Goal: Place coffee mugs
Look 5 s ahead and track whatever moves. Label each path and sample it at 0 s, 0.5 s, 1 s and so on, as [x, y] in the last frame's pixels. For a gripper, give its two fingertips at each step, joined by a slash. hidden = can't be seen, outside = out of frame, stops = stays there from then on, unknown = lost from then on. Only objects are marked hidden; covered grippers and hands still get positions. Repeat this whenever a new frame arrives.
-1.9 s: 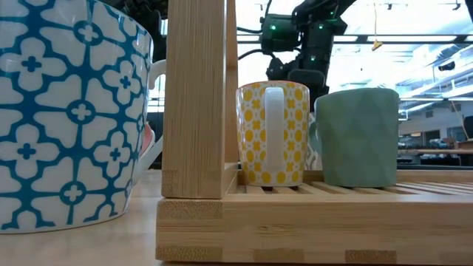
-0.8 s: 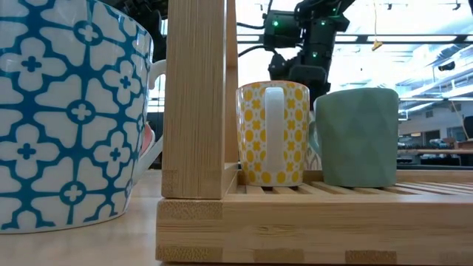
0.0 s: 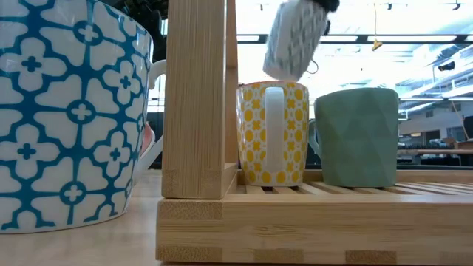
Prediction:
grey and white diamond-patterned mug: [296, 39] [285, 0] [329, 25] [372, 50] [337, 58] [304, 59] [317, 86] [312, 94] [305, 95] [301, 96] [294, 99]
right gripper: [304, 21]/[313, 24] outside outside outside outside outside [318, 35]/[328, 40] [310, 36]/[321, 41] [304, 37]/[316, 41] [299, 36]/[321, 41] [294, 35]/[327, 41]

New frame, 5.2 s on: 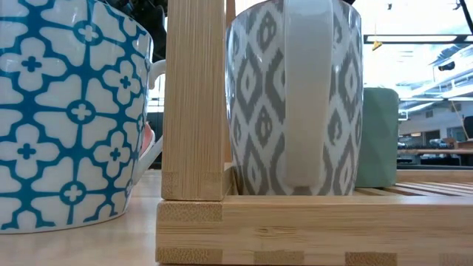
right gripper: [294, 34]/[327, 40] [294, 22]/[327, 28] outside outside outside outside outside outside outside [292, 119]/[314, 121] [292, 122]/[314, 123]

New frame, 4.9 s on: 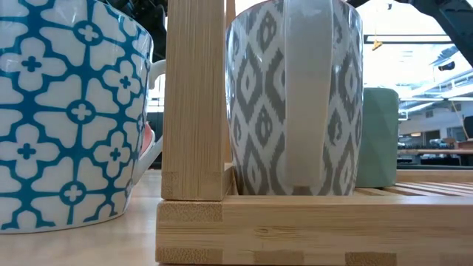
right gripper: [292, 122]/[314, 123] [292, 122]/[314, 123] [292, 124]/[314, 126] [294, 127]/[313, 128] [295, 129]/[313, 131] [297, 132]/[312, 133] [298, 131]/[311, 132] [300, 130]/[309, 131] [304, 109]/[312, 110] [309, 79]/[317, 81] [318, 41]/[326, 42]

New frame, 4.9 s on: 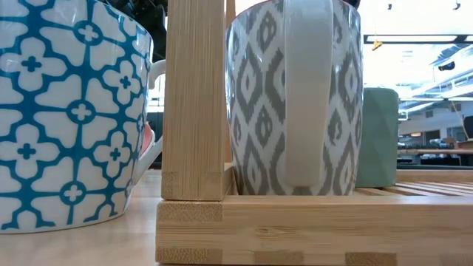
blue faceted mug: hidden hidden [371, 0] hidden [440, 53] [437, 82] [436, 99] [437, 107] [438, 110] stops
right gripper: [318, 41]/[326, 42] outside outside outside [418, 13]/[429, 9] [416, 39]/[427, 35] [417, 56]/[429, 52] [419, 65]/[431, 61] [415, 71]/[440, 66] [410, 65]/[440, 61] [398, 54]/[420, 50]

